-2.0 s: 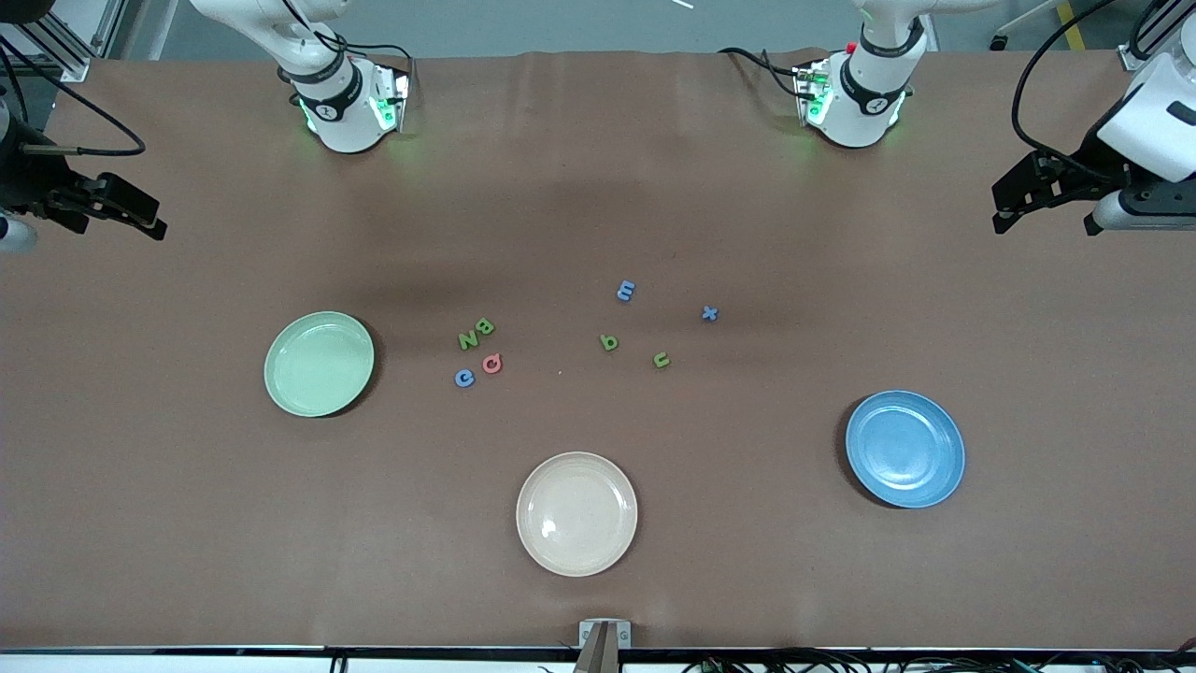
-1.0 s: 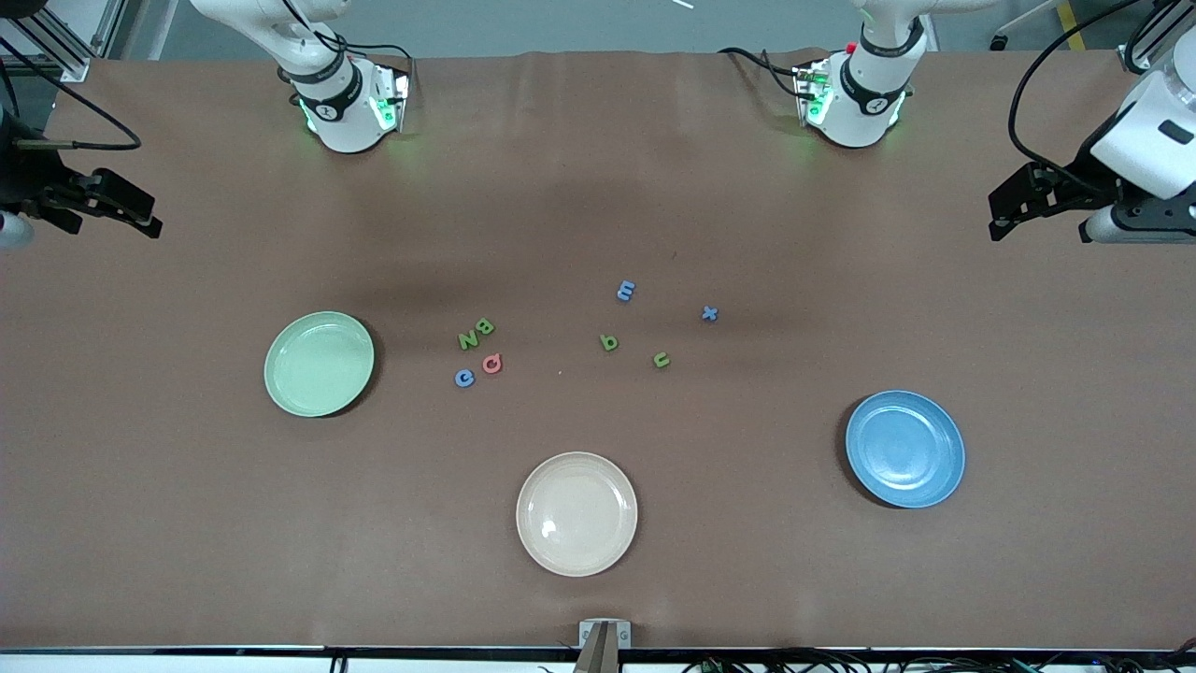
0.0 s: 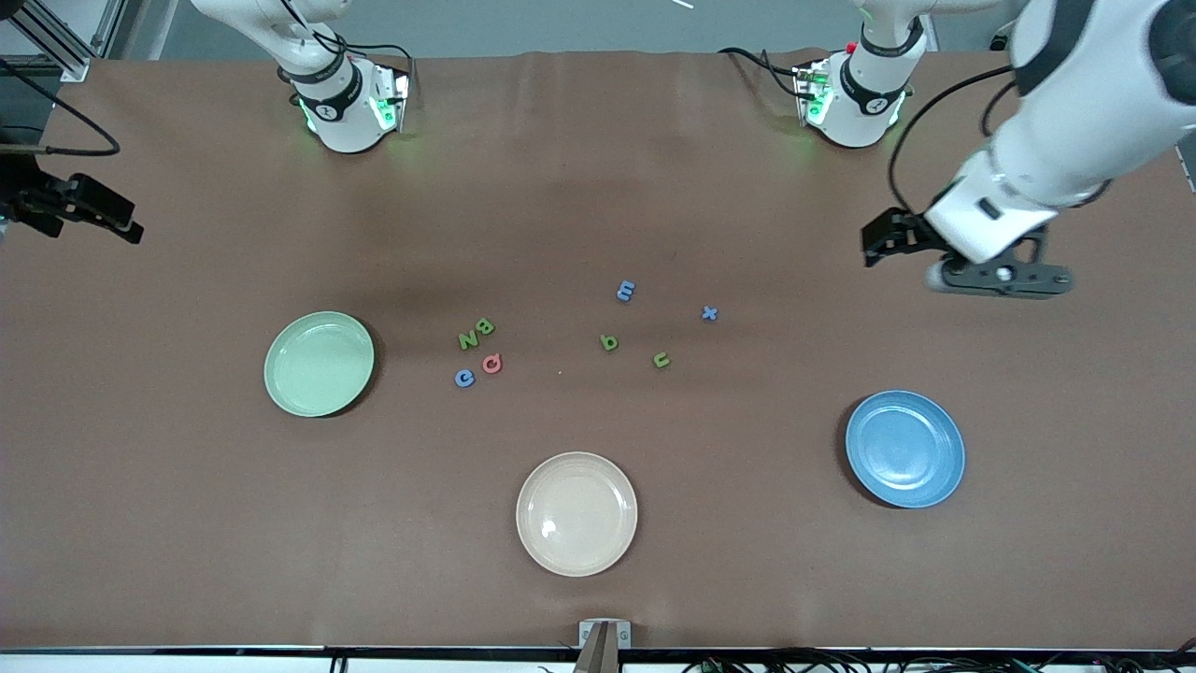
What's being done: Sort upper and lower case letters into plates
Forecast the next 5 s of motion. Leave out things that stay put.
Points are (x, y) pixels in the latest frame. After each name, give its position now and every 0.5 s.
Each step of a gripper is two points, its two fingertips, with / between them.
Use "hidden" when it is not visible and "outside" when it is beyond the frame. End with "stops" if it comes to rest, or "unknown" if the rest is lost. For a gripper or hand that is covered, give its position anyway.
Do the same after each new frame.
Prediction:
robot's left gripper: (867, 263)/(937, 268) (758, 276)/(819, 281) (727, 293)/(781, 301) (709, 296)/(759, 306) (695, 298)/(739, 307) (696, 303)/(733, 310) (694, 306)/(727, 312) (695, 309)/(726, 314) (697, 309)/(724, 314) (703, 319)/(717, 321) (751, 369)/(765, 369)
robot's right gripper: (65, 232)/(139, 237) (55, 274)/(123, 284) (109, 333)/(167, 344) (224, 355)/(276, 374) (367, 367)/(410, 393) (417, 378)/(452, 405) (439, 369)/(471, 395) (450, 367)/(479, 389) (459, 374)/(472, 384) (444, 374)/(458, 384) (363, 376)/(378, 385)

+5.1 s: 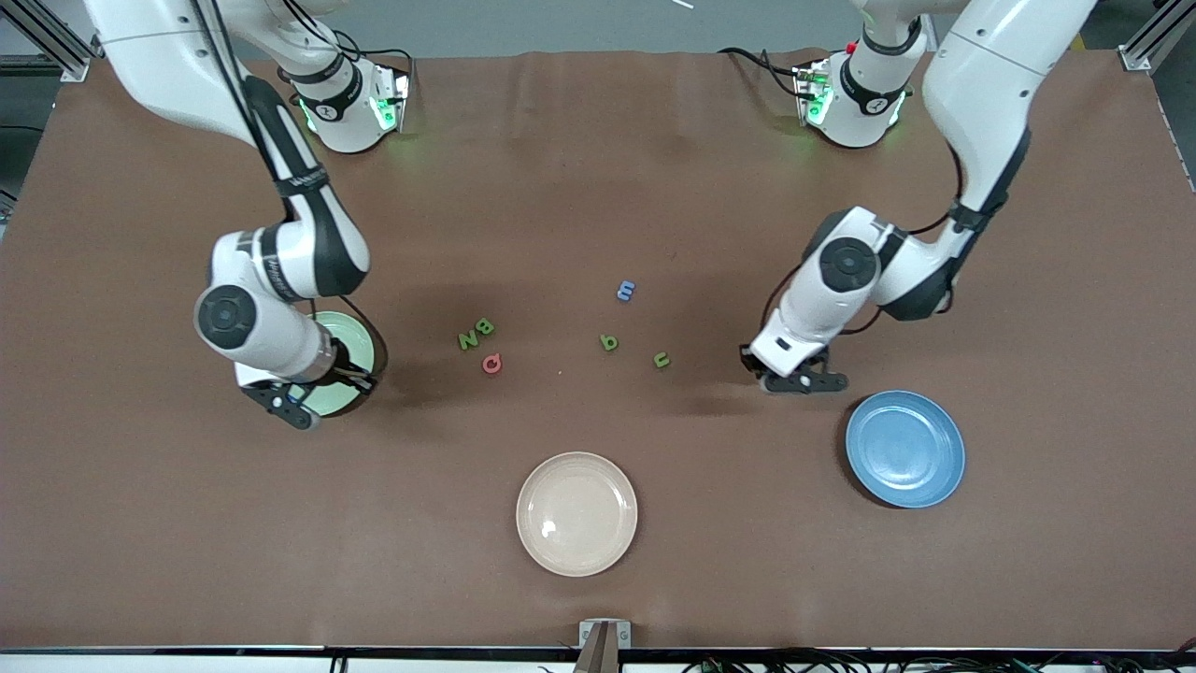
robot's left gripper: (759, 375)/(773, 375) (856, 427)/(872, 425) (905, 443)/(921, 442) (887, 447)/(930, 445) (792, 419)/(843, 408) (688, 386)/(734, 366) (657, 378)/(699, 354) (652, 383)/(690, 358) (650, 380)/(684, 357) stops
robot's right gripper: (354, 374)/(369, 383) (320, 354)/(334, 362) (321, 349)/(335, 356) (320, 347)/(334, 354) (317, 346)/(332, 354) (304, 343)/(340, 360) (354, 342)/(393, 365) (440, 337)/(476, 365) (470, 344)/(503, 373) (479, 346)/(510, 373) (489, 355)/(508, 371)

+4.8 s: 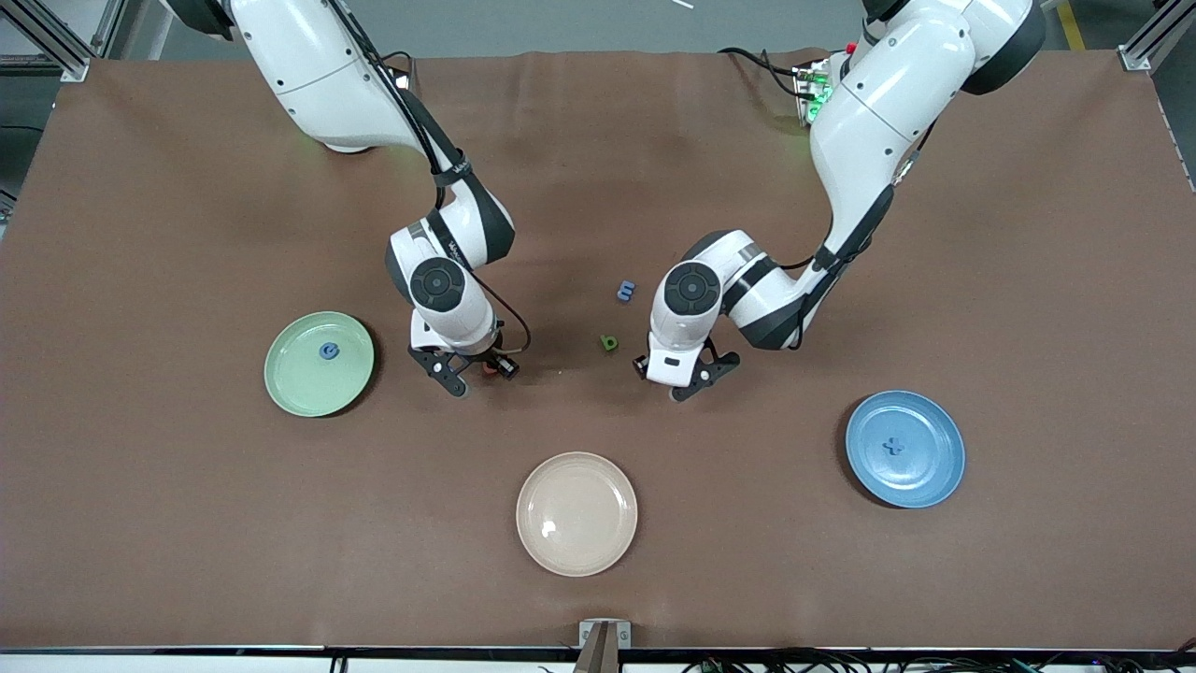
robot's left gripper: (651, 371)/(681, 352) (649, 368)/(677, 351) (656, 364)/(667, 357) (687, 387)/(699, 379) (800, 424)/(814, 418) (895, 441)/(910, 438) (926, 440)/(941, 439) (903, 443)/(952, 441) (821, 422)/(873, 418) (690, 380)/(740, 367) (628, 358)/(674, 343)
robot's right gripper: (486, 352)/(508, 371) (492, 358)/(505, 369) (471, 367)/(484, 379) (356, 371)/(372, 380) (320, 354)/(336, 361) (328, 355)/(344, 362) (337, 357)/(352, 363) (336, 354)/(360, 365) (317, 349)/(359, 367) (305, 352)/(349, 371) (294, 356)/(338, 376)

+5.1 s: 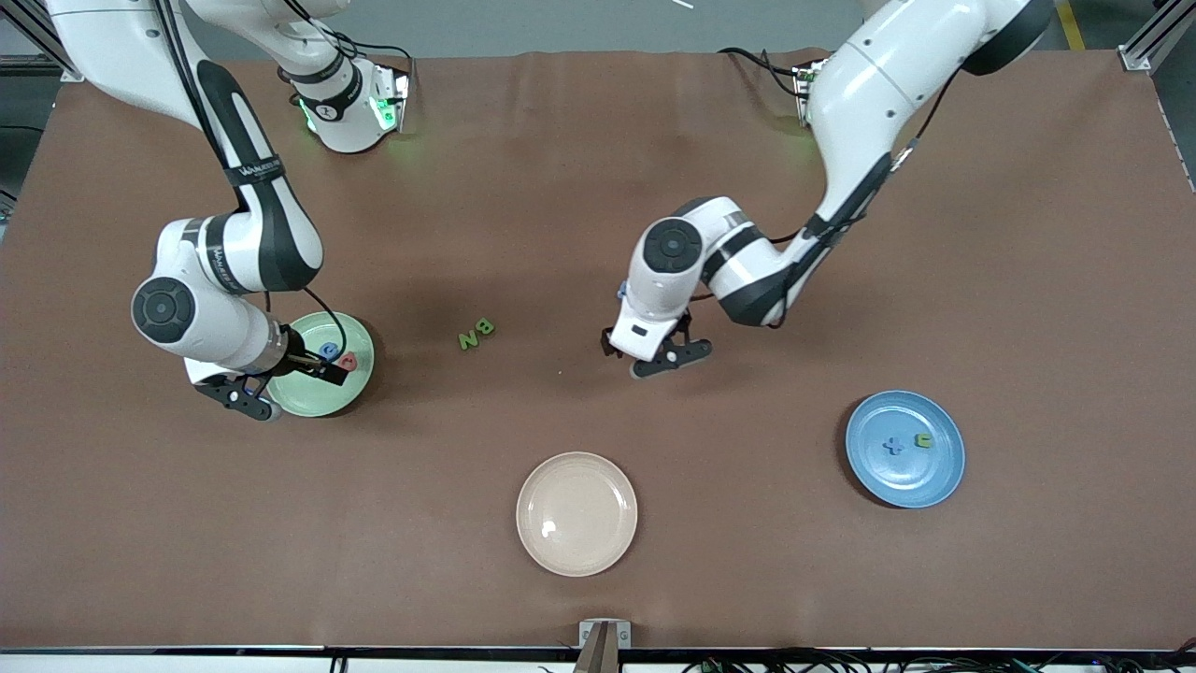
robot's left gripper: (619, 353)/(662, 339) (594, 347)/(630, 332) (594, 352)/(625, 336) (596, 350)/(623, 337) (602, 349)/(615, 342) (619, 377)/(632, 370) (748, 434)/(763, 428) (883, 440)/(900, 438) (905, 438)/(920, 437) (882, 433)/(916, 432) (829, 421)/(880, 420)
robot's right gripper: (297, 356)/(341, 376) (328, 353)/(372, 376) (370, 354)/(410, 380) (421, 338)/(452, 368) (432, 333)/(457, 364) (452, 330)/(470, 355) (458, 333)/(470, 349) (460, 335)/(469, 348) (381, 344)/(393, 355) (305, 341)/(319, 351) (275, 352)/(289, 360)

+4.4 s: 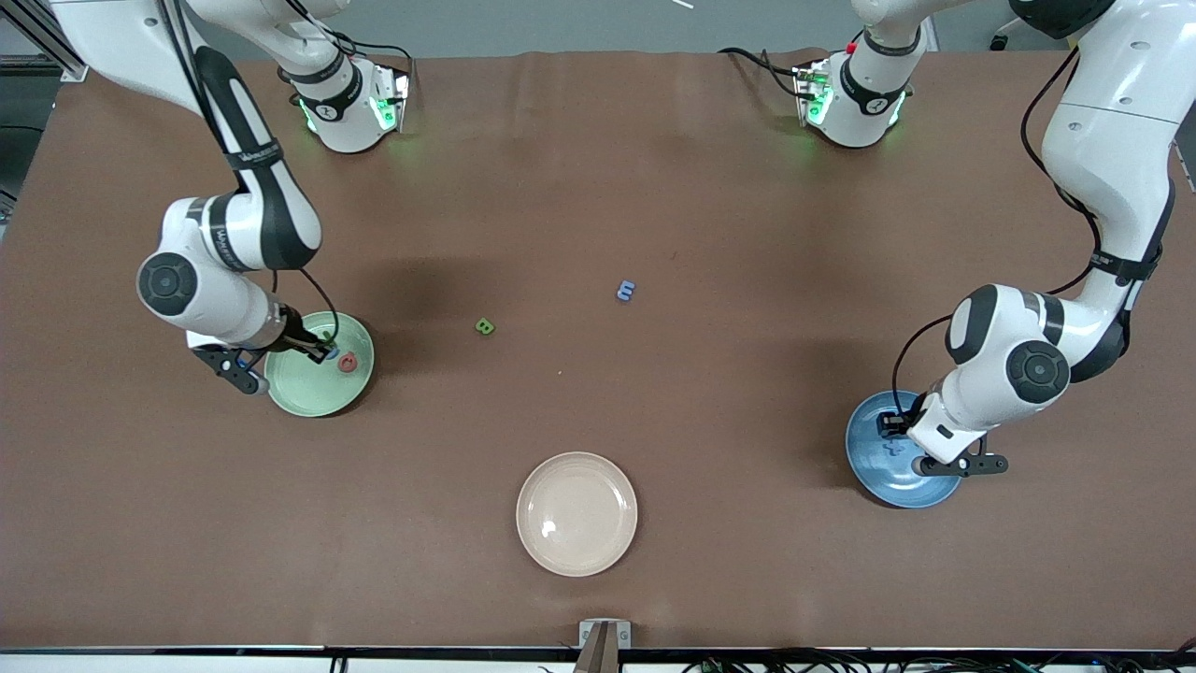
robot's left gripper: (886, 434)/(913, 432) (843, 426)/(894, 425) (762, 396)/(811, 391) (695, 362)/(741, 358) (651, 335)/(691, 329) (625, 314)/(662, 304) (615, 300)/(647, 282) (612, 295)/(636, 270) stops
robot's right gripper: (315, 341)/(328, 351) (276, 350)/(290, 358) (286, 355)/(299, 363) (282, 353)/(307, 367) (302, 344)/(340, 369) (424, 317)/(455, 352) (465, 311)/(493, 347) (479, 305)/(509, 338) (475, 304)/(506, 335) (474, 305)/(504, 333) (482, 315)/(500, 330)

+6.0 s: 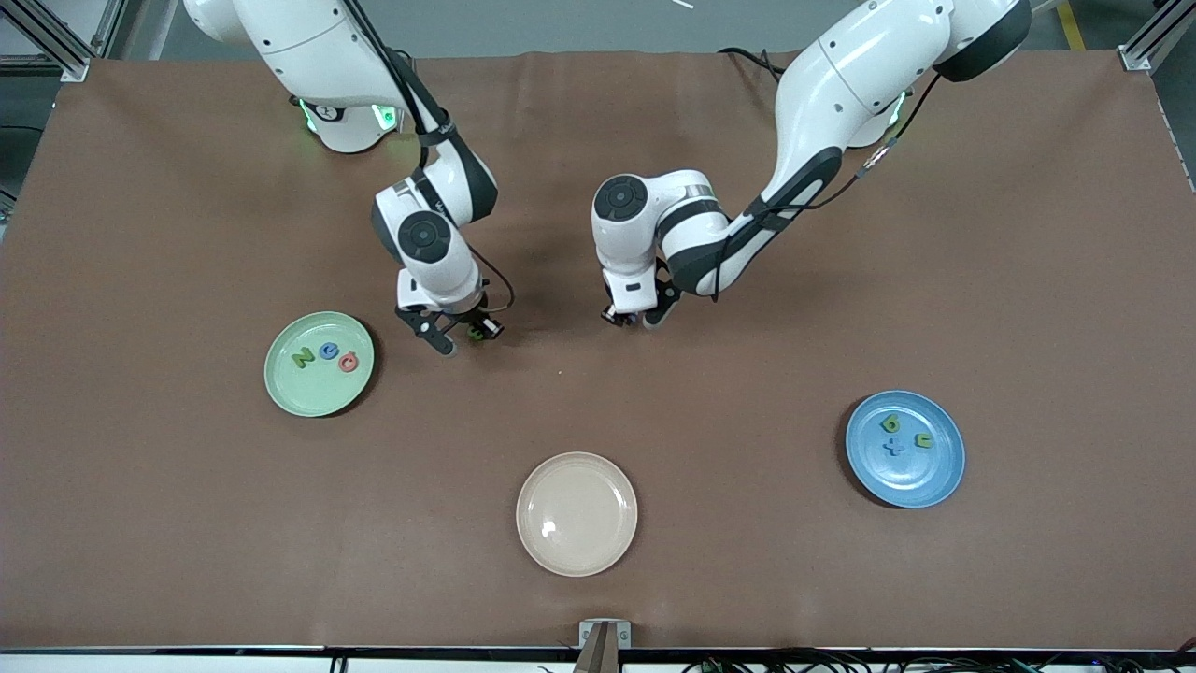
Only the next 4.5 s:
green capital letter B: (475, 331) hidden hidden hidden (316, 385) stops
robot's left gripper: (625, 319)/(637, 303) (650, 368)/(665, 353) (715, 407)/(734, 394) (797, 421)/(818, 410) (866, 429)/(888, 421) (871, 437)/(895, 430) (863, 447)/(915, 432) (881, 451)/(937, 435) (914, 436)/(977, 416) (932, 416)/(1002, 397)
robot's right gripper: (477, 322)/(489, 333) (390, 344)/(405, 354) (306, 366)/(321, 374) (308, 373)/(323, 381) (312, 377)/(326, 385) (313, 376)/(329, 384) (282, 369)/(326, 387) (203, 367)/(256, 376) (128, 331)/(193, 337) (95, 316)/(165, 323)

